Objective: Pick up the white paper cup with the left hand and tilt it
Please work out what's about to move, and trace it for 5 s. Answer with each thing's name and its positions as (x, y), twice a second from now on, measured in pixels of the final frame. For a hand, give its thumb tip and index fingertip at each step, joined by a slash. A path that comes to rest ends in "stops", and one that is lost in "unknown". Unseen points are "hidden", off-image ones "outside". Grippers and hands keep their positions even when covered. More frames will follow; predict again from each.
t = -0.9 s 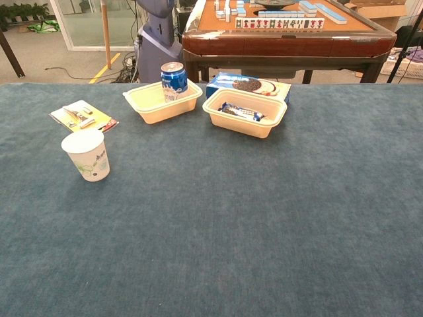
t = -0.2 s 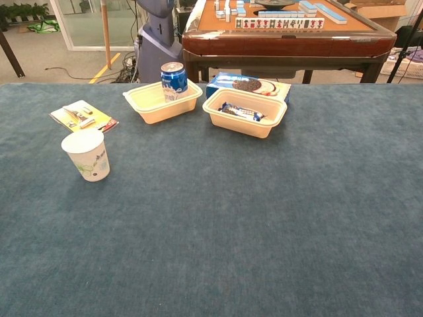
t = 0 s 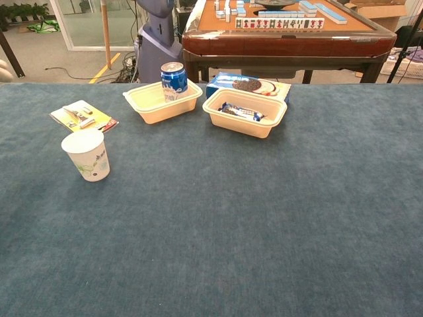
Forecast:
white paper cup: (87, 155) (87, 155) (87, 155) (88, 154) (89, 153) (106, 145) (132, 145) (117, 152) (107, 158) stops
left robot hand: (0, 129)/(13, 78) (53, 147)/(88, 100) (80, 159)/(112, 116) (78, 158)/(103, 127) (84, 155)/(101, 130) (101, 145)/(114, 122) (127, 147)/(139, 123) (103, 157)/(120, 128) (91, 161)/(120, 119) (100, 166)/(134, 139) (106, 168)/(131, 148)

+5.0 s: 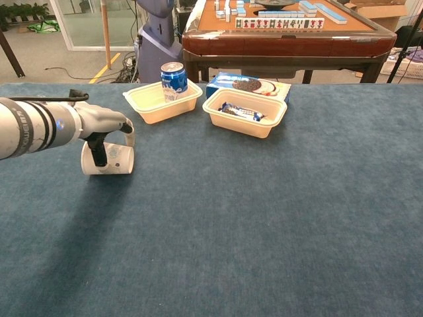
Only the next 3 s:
white paper cup: (107, 158) (105, 160) (104, 163) (120, 147) (129, 148) (120, 159) (111, 165)
left robot hand: (106, 168)/(131, 148) (113, 176)/(129, 152) (113, 177)/(128, 155) (133, 153)/(140, 131) (140, 148)/(147, 127) (123, 157)/(135, 130) (102, 156)/(122, 115)

